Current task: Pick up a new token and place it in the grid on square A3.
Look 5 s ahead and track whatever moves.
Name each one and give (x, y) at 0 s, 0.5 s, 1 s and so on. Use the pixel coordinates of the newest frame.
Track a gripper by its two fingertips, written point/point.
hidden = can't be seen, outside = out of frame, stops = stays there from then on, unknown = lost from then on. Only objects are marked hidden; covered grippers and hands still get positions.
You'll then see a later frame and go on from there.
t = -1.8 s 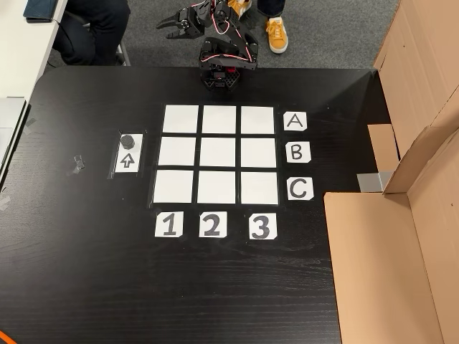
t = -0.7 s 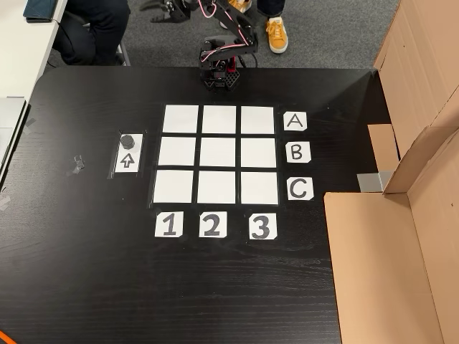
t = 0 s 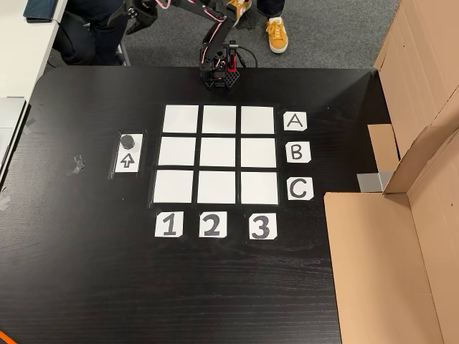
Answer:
gripper: (124, 34)/(112, 28) (122, 59)/(104, 58) (128, 86)/(112, 91) (123, 100)/(109, 104) (124, 117)/(111, 122) (132, 131)/(119, 137) (136, 135)/(123, 143) (136, 139)/(122, 147) (135, 141)/(121, 149) stops

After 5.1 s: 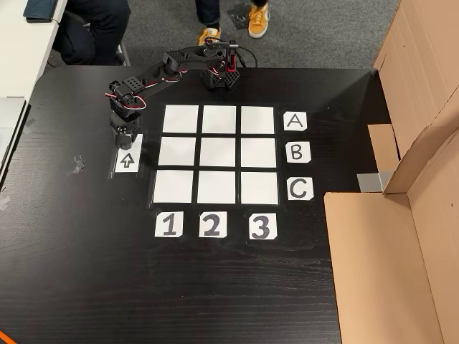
black octagonal token: (125, 142) (125, 142) (126, 133) (141, 118) (182, 103) (211, 98) (239, 92) (256, 96) (261, 105) (259, 110) (255, 112)
gripper: (132, 143)/(123, 147) (132, 143)/(123, 147) (133, 134)/(124, 138) (146, 122)/(137, 125) (195, 104)/(191, 107) (237, 92)/(239, 96) (248, 91)/(252, 95) (255, 101)/(259, 104) (260, 105)/(266, 108) (255, 112)/(261, 115) (250, 114)/(257, 116)

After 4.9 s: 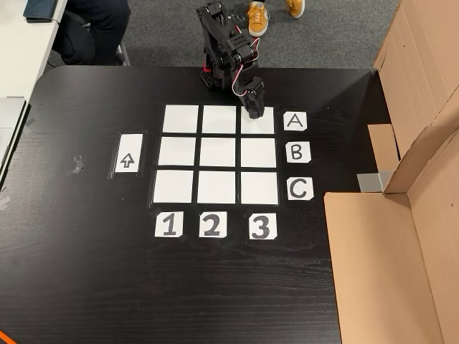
gripper: (251, 114)/(258, 116) (247, 113)/(255, 115) (245, 114)/(254, 116) (249, 114)/(257, 116) (249, 114)/(258, 116) (248, 114)/(263, 117) (246, 113)/(265, 117) (247, 115)/(269, 120) (252, 119)/(274, 120) (250, 103)/(268, 96) (181, 88)/(184, 80)

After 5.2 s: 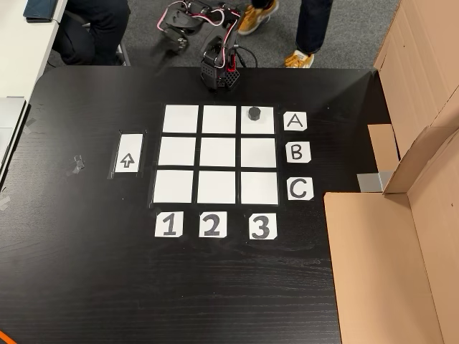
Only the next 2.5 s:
gripper: (152, 78)/(146, 69) (129, 52)/(114, 41) (145, 47)/(129, 35) (156, 60)/(147, 56) (162, 67)/(156, 64) (163, 66)/(162, 65)

